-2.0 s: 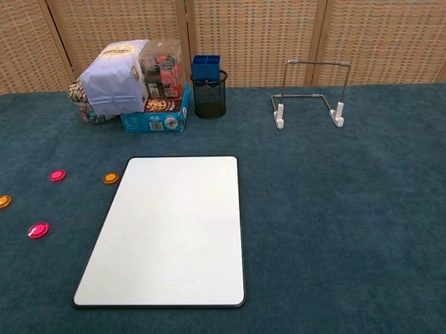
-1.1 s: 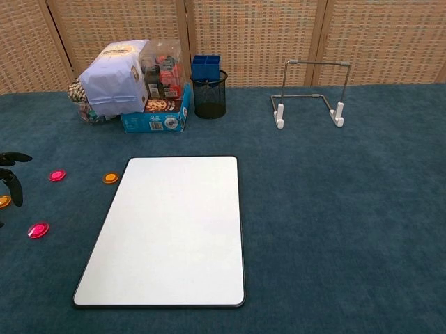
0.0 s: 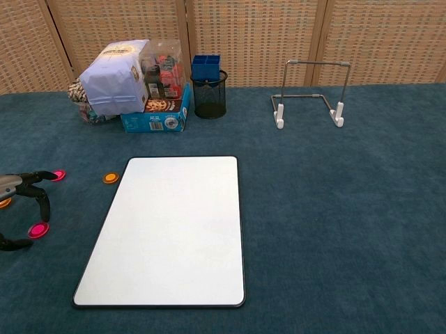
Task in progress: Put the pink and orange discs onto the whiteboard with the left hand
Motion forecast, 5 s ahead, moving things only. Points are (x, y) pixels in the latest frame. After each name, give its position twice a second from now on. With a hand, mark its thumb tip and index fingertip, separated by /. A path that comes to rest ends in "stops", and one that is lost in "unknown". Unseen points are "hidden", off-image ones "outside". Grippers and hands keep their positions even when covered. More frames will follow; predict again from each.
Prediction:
pink disc: (38, 230) (35, 228) (71, 215) (115, 230) (128, 246) stops
orange disc: (111, 178) (111, 178) (111, 178) (111, 178) (111, 178) (111, 178) (111, 178) (109, 178) (111, 173) (127, 170) (140, 179)
left robot hand: (31, 242)/(46, 221) (30, 239)/(42, 219) (67, 226)/(78, 206) (98, 224)/(123, 190) (88, 191)/(111, 159) (103, 183)/(115, 167) (105, 184)/(114, 169) (106, 187)/(115, 172) (109, 181)/(117, 167) (115, 174)/(128, 147) (95, 178)/(113, 142)

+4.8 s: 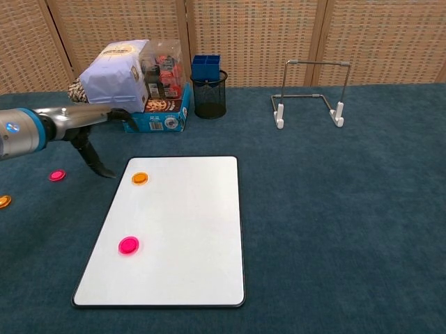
pink disc: (57, 175) (57, 175) (56, 176) (54, 178) (77, 171) (124, 179) (169, 209) (172, 232) (173, 242) stops
left robot hand: (114, 176)/(136, 129) (66, 181)/(80, 160) (48, 183)/(59, 169) (49, 185)/(56, 171) (73, 178)/(81, 164) (119, 188)/(130, 171) (163, 219)/(176, 200) (163, 234)/(183, 209) (114, 214)/(143, 180) (33, 202)/(56, 175) (0, 205)/(15, 184)

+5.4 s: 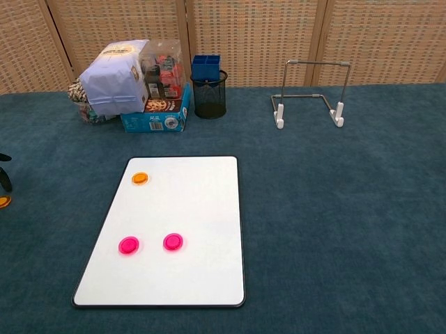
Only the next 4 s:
orange disc: (3, 202) (2, 202) (5, 190) (52, 150) (138, 135) (163, 156) (165, 164) (167, 169) (169, 175)
left robot hand: (0, 209)/(10, 191) (0, 212)/(11, 194) (4, 198)/(11, 183) (49, 158)/(59, 143) (134, 143)/(144, 128) (161, 164)/(169, 150) (163, 172)/(171, 159) (164, 175)/(174, 158) (164, 176)/(179, 153)

